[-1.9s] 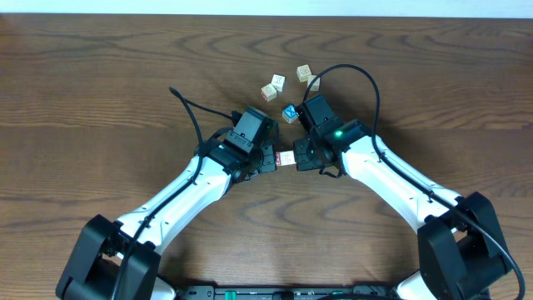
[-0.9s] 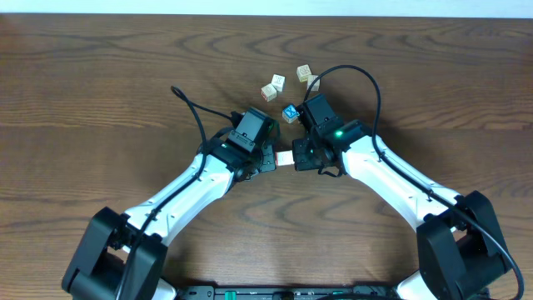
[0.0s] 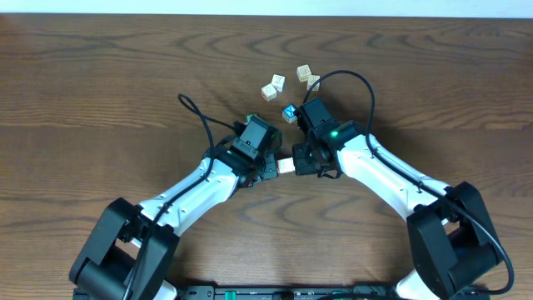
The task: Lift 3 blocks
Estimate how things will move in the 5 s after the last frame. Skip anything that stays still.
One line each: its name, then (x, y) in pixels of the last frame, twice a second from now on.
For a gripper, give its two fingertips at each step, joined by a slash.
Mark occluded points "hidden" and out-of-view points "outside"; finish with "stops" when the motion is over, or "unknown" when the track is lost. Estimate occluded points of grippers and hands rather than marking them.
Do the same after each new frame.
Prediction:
red letter A block: (272, 167) (272, 168) (273, 169) (273, 171) (274, 174) (274, 176) stops
plain white block: (286, 166) (286, 167) (286, 168) (287, 169) (287, 172) (287, 175) stops
robot's left gripper: (278, 158)/(279, 158) (278, 158)/(280, 158) (278, 159)/(279, 159) (278, 163)/(280, 163) (278, 165)/(279, 165) (279, 168)/(280, 167) (279, 169)/(280, 169) (278, 169)/(279, 169) stops
robot's right gripper: (303, 163)/(303, 163) (304, 165)/(304, 165) (303, 166)/(303, 166) (304, 168)/(304, 168) (303, 172)/(303, 172) (304, 174)/(304, 174) (304, 175)/(304, 175) (304, 174)/(305, 174) stops

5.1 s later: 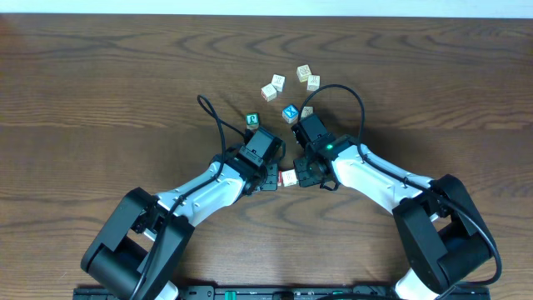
red letter A block: (277, 179) (277, 178) (281, 180) (285, 181) stops
plain white block: (289, 178) (289, 177) (293, 178) (297, 180) stops
robot's left gripper: (274, 168)/(281, 169) (273, 166)/(281, 167) (276, 167)/(283, 168) (282, 170)/(289, 171) (284, 171)/(292, 172) (272, 164)/(281, 164) (259, 161)/(267, 161) (238, 119)/(249, 119) (163, 101)/(190, 101) (146, 114)/(186, 115) (136, 118)/(177, 116)
robot's right gripper: (307, 174)/(309, 174) (307, 171)/(313, 170) (311, 172)/(316, 172) (318, 170)/(321, 170) (321, 173)/(324, 173) (320, 174)/(324, 174) (326, 169)/(333, 168) (325, 93)/(354, 91) (341, 55)/(383, 55) (344, 84)/(384, 81) (345, 93)/(385, 90)

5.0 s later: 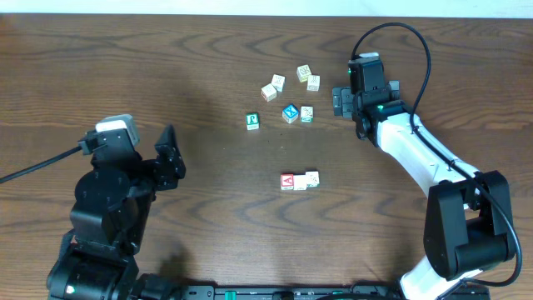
robot's left gripper: (136, 118)/(177, 116) (105, 95)/(151, 89) (96, 130)/(144, 129) (114, 153)/(156, 152) (123, 165)/(160, 162) stops
robot's right gripper: (345, 93)/(385, 90) (345, 94)/(385, 91) (345, 94)/(385, 91) (345, 94)/(385, 91) (345, 94)/(385, 90) (345, 94)/(385, 91) (345, 94)/(385, 91) (354, 89)/(401, 84) (447, 104)/(514, 110) (418, 143)/(474, 144) (409, 159)/(461, 161)

